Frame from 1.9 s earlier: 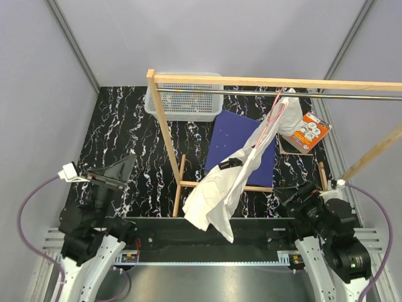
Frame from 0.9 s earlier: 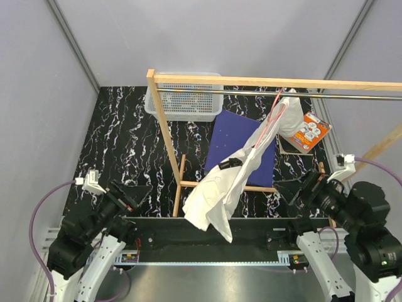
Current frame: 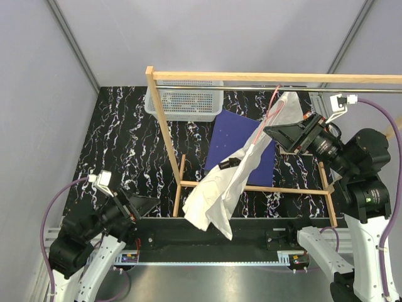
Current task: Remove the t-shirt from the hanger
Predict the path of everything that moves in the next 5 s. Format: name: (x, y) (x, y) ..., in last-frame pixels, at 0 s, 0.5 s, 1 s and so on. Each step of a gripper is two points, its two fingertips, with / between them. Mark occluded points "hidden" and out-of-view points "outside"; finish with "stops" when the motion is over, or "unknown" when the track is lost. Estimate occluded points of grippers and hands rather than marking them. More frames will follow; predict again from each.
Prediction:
white t-shirt: (234, 173) (234, 173) (234, 173) (234, 173) (234, 173) (234, 173) (237, 170) (240, 165) (246, 161) (246, 169) (241, 179)
pink wire hanger: (268, 125) (269, 126) (269, 126) (269, 126) (269, 126) (270, 126) (271, 125) (271, 119) (277, 117) (281, 131) (280, 142)
robot's left gripper: (149, 199)/(159, 199) (151, 198)/(160, 199) (145, 160)/(151, 169) (165, 150)/(168, 157) (184, 170)/(184, 180) (180, 169)/(180, 177) (179, 169)/(179, 177) (180, 170)/(182, 177) (180, 171)/(182, 178) (184, 171)/(186, 181) (193, 171)/(199, 179)
robot's right gripper: (266, 127)/(271, 128) (264, 132)/(268, 133) (265, 130)/(269, 131) (263, 131)/(267, 132) (259, 133)/(259, 132) (260, 128)/(260, 127) (261, 126)/(261, 126) (258, 124)/(258, 124) (261, 125)/(261, 125) (262, 145)/(262, 145) (264, 139)/(264, 139)

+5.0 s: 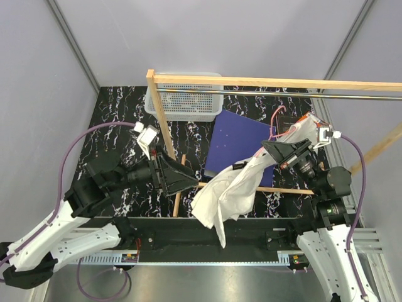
white t-shirt: (241, 179) (240, 181) (246, 181) (252, 181) (254, 182) (244, 184) (235, 184) (231, 185) stops
pink wire hanger: (279, 141) (290, 148) (296, 150) (303, 151) (306, 152) (302, 153) (294, 152) (277, 151) (262, 152) (264, 155) (262, 157)
robot's left gripper: (194, 172)/(199, 180) (207, 182)/(219, 189) (211, 174)/(228, 182) (222, 181)/(239, 193) (224, 185)/(237, 192) (214, 181)/(214, 181) (178, 182)/(178, 182) (163, 186)/(163, 186) (184, 186)/(184, 186) (190, 191)/(190, 191) (183, 192)/(183, 192)
robot's right gripper: (264, 140)/(264, 140) (277, 138)/(277, 138) (301, 138)/(301, 138) (299, 143)/(299, 143) (303, 144)/(303, 144) (300, 144)/(300, 144) (294, 143)/(294, 143) (288, 142)/(288, 142) (262, 140)/(262, 140) (273, 140)/(273, 140) (273, 140)/(273, 140)

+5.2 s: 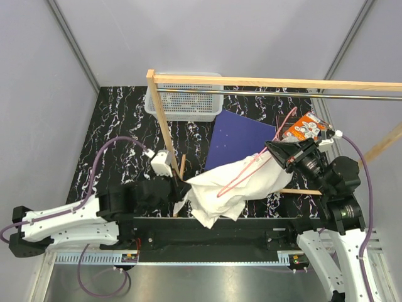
white t-shirt: (231, 186) (237, 182) (213, 183) (213, 192) (214, 198) (215, 199) (215, 198) (217, 200) (217, 201) (208, 204) (190, 197)
pink wire hanger: (261, 157) (267, 185) (268, 193) (269, 197) (272, 198) (269, 198) (269, 198) (266, 198) stops
robot's left gripper: (190, 185)/(190, 185) (213, 168)/(213, 168) (180, 144)/(180, 144) (226, 164)/(226, 164) (216, 181)/(224, 185) (208, 190)/(229, 202) (212, 195)/(231, 209) (221, 202)/(232, 209) (223, 205)/(224, 206) (205, 203)/(207, 205) (176, 194)/(178, 195)
robot's right gripper: (266, 142)/(266, 142) (269, 170)/(269, 170) (270, 183)/(270, 183) (274, 181)/(274, 181) (278, 183)/(278, 183) (274, 182)/(274, 182) (274, 182)/(274, 182) (272, 182)/(272, 182) stops

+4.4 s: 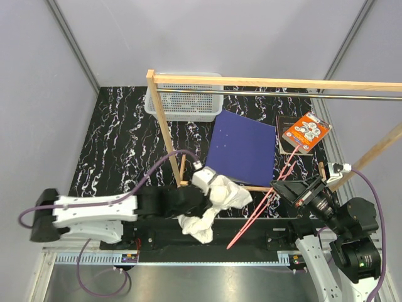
white t-shirt: (210, 204) (192, 198) (173, 191) (153, 182) (136, 141) (139, 46) (173, 50) (180, 76) (186, 99) stops
pink wire hanger: (266, 198) (265, 196) (264, 195) (263, 194) (261, 194) (259, 192) stops
robot's left gripper: (209, 202)/(211, 203) (179, 196)/(181, 197) (143, 179)/(145, 178) (126, 150)/(128, 148) (120, 117)/(121, 115) (121, 25)/(120, 23) (165, 51)/(165, 50) (158, 85)/(159, 84) (183, 87)/(184, 86) (181, 92)/(182, 91) (180, 94)/(181, 93)
robot's right gripper: (272, 181)/(272, 181) (270, 179)/(270, 179) (269, 179)/(269, 179) (268, 179)/(268, 179) (265, 179)/(265, 179) (263, 177)/(263, 177) (262, 176)/(262, 176) (261, 177)/(261, 177) (261, 179)/(261, 179) stops

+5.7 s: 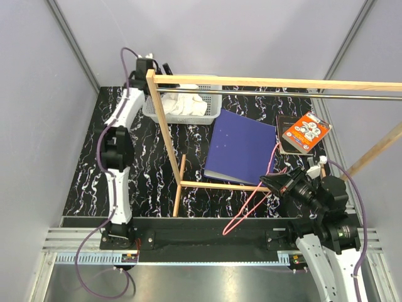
pink wire hanger: (258, 191) (260, 189) (262, 188) (262, 185) (262, 182) (261, 180) (256, 182) (256, 182) (239, 171) (222, 146) (219, 115)
robot's left gripper: (163, 92)/(178, 85) (130, 99)/(145, 89) (143, 168)/(154, 169) (168, 189)/(173, 197) (197, 204)/(203, 218) (240, 199)/(256, 216) (247, 203)/(256, 213) (258, 208)/(260, 210) (246, 201)/(246, 201) (230, 171)/(230, 171) (228, 147)/(228, 148)
robot's right gripper: (261, 177)/(261, 177) (262, 176)/(262, 176) (264, 175)/(264, 175) (263, 173)/(263, 173) (264, 168)/(264, 168) (262, 168)/(262, 168) (254, 178)/(254, 178) (253, 180)/(253, 180) (255, 175)/(260, 174) (267, 172)/(280, 173) (266, 174)/(280, 175)

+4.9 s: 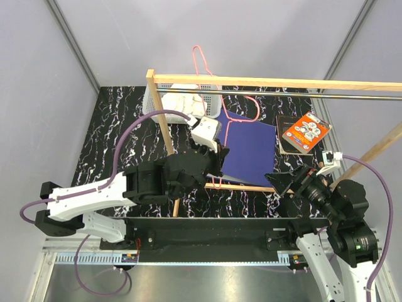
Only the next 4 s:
pink wire hanger: (217, 117) (229, 106) (245, 103) (250, 96) (264, 101) (279, 123) (267, 128) (276, 144) (278, 131)
robot's left gripper: (227, 148)/(227, 148) (235, 140)/(235, 141) (246, 139)/(247, 140) (255, 130)/(255, 130) (266, 134)/(267, 134) (247, 136)/(267, 146) (192, 154)/(208, 170) (173, 196)/(182, 205) (189, 205)/(196, 213)
robot's right gripper: (267, 174)/(280, 175) (265, 174)/(278, 176) (266, 175)/(279, 177) (266, 176)/(279, 177) (266, 177)/(278, 178) (266, 177)/(279, 178) (266, 180)/(279, 182) (248, 180)/(256, 183) (247, 178)/(252, 182)

